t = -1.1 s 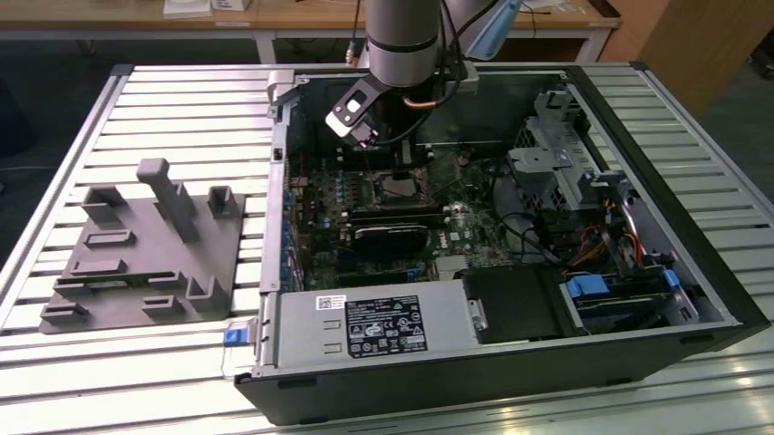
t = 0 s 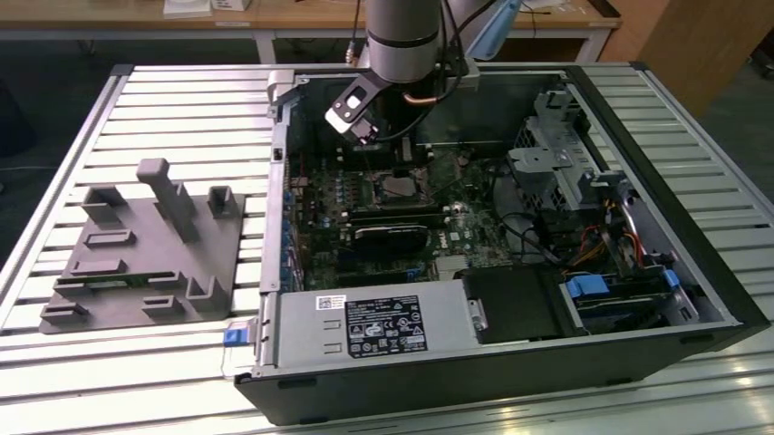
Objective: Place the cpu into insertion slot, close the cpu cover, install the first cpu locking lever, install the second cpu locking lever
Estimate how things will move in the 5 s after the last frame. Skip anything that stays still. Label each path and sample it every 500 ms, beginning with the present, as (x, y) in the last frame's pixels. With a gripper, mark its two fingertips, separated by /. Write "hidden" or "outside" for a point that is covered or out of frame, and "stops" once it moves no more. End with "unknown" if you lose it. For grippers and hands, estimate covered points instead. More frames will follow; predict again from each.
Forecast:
gripper: (401, 182)/(401, 182) (402, 179)/(402, 179) (403, 174)/(402, 174) (403, 171)/(403, 170) (403, 170)/(403, 170) (403, 170)/(403, 170) (403, 169)/(403, 169) (404, 166)/(403, 166) (404, 163)/(404, 163) stops

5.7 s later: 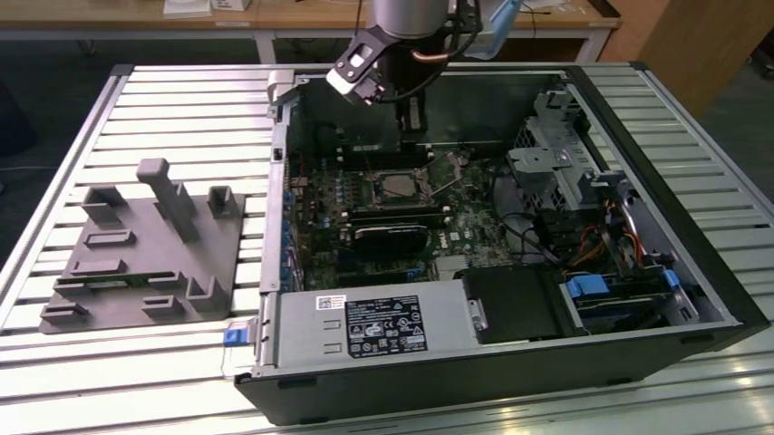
gripper: (407, 158)/(407, 158) (412, 158)/(412, 157) (418, 157)/(418, 157) (424, 157)/(424, 157) (430, 157)/(430, 156) (436, 156)/(436, 156) (442, 156)/(442, 156) (448, 156)/(447, 156) (453, 156)/(453, 155) (459, 155)/(459, 155) (466, 155)/(466, 155)

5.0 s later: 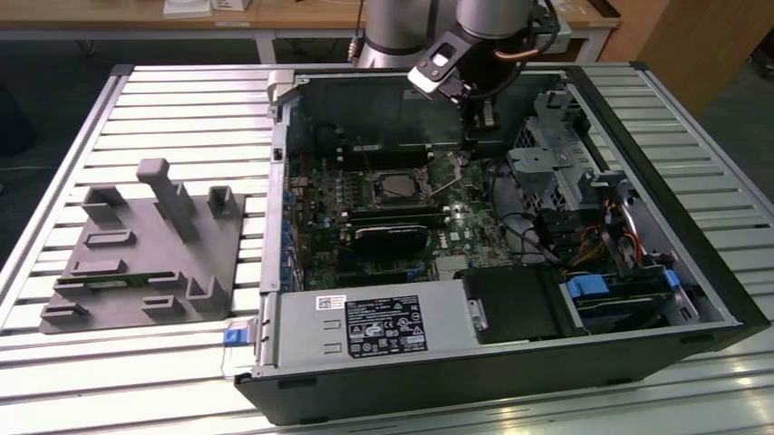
gripper: (466, 155)/(466, 155) (476, 154)/(476, 154) (481, 154)/(481, 154) (486, 154)/(486, 154) (493, 154)/(493, 153) (495, 153)/(495, 153) (489, 155)/(489, 155) (484, 160)/(484, 160) (477, 165)/(477, 164) (472, 169)/(472, 169) (470, 173)/(469, 173)

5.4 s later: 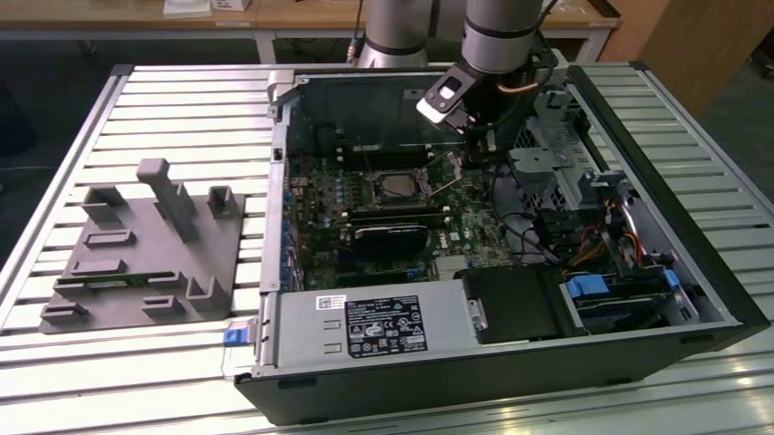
metal cpu locking lever: (443, 187) (443, 186) (441, 186) (439, 185) (436, 184) (434, 183) (430, 182) (424, 182) (416, 183) (412, 185) (408, 186)
gripper: (469, 174)/(469, 173) (467, 174)/(467, 174) (458, 175)/(458, 175) (455, 175)/(455, 175) (454, 175)/(454, 175) (448, 176)/(448, 175) (440, 176)/(440, 176) (428, 177)/(428, 176) (416, 178)/(416, 177) (408, 179)/(408, 179) (403, 181)/(403, 181)

